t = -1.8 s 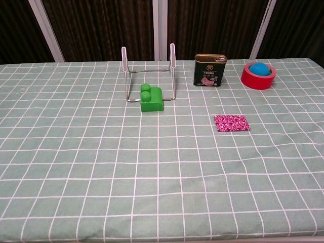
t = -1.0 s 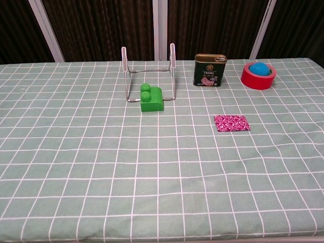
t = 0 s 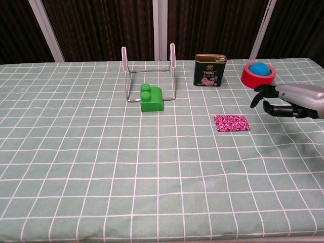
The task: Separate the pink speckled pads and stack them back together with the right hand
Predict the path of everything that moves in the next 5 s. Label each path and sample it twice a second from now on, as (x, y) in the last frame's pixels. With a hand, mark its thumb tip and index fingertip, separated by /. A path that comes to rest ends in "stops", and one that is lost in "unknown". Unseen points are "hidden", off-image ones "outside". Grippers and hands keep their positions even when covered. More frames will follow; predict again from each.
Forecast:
pink speckled pad: (232, 123) (232, 123) (231, 124) (236, 136) (239, 145) (241, 147) stops
pink speckled pad: (232, 124) (232, 124) (232, 124) (233, 126) (234, 128) (234, 127) (233, 126) (244, 126) (254, 127) (254, 127) (258, 127)
right robot hand: (265, 101)/(252, 107) (247, 108)/(237, 114) (238, 114)/(230, 120) (246, 121)/(236, 126) (249, 126)/(238, 130) (240, 132)/(231, 137) (236, 128)/(227, 132) (246, 124)/(238, 128) (267, 123)/(258, 126) (260, 122)/(251, 126) (259, 123)/(250, 127)

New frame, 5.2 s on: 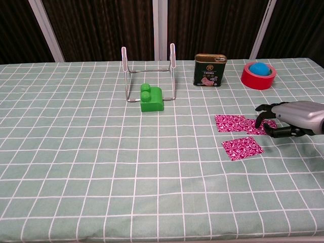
pink speckled pad: (262, 127) (262, 127) (269, 125) stops
pink speckled pad: (232, 124) (232, 124) (232, 124) (232, 124) (232, 124) (232, 124) (234, 123) (237, 120) (241, 145) (244, 147) (242, 148)
right robot hand: (265, 124)/(257, 128) (265, 118)/(256, 123) (262, 124)/(254, 128) (252, 127)/(245, 110) (242, 130)/(233, 110) (239, 133)/(231, 114) (240, 132)/(233, 115) (246, 128)/(238, 111) (251, 152)/(240, 134) (253, 155)/(242, 136) (251, 156)/(240, 136)

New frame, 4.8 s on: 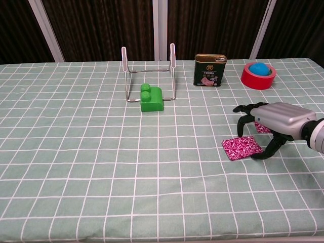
pink speckled pad: (272, 125) (272, 125) (272, 125) (272, 125) (272, 125) (271, 122) (256, 127) (240, 141) (241, 146) stops
right robot hand: (251, 156)/(240, 137) (251, 156)/(240, 135) (256, 147)/(244, 125) (266, 137)/(256, 116) (269, 134)/(264, 115) (267, 131)/(263, 113) (255, 137)/(248, 118) (241, 152)/(230, 133) (243, 156)/(230, 136) (254, 147)/(239, 123) (291, 111)/(277, 80)

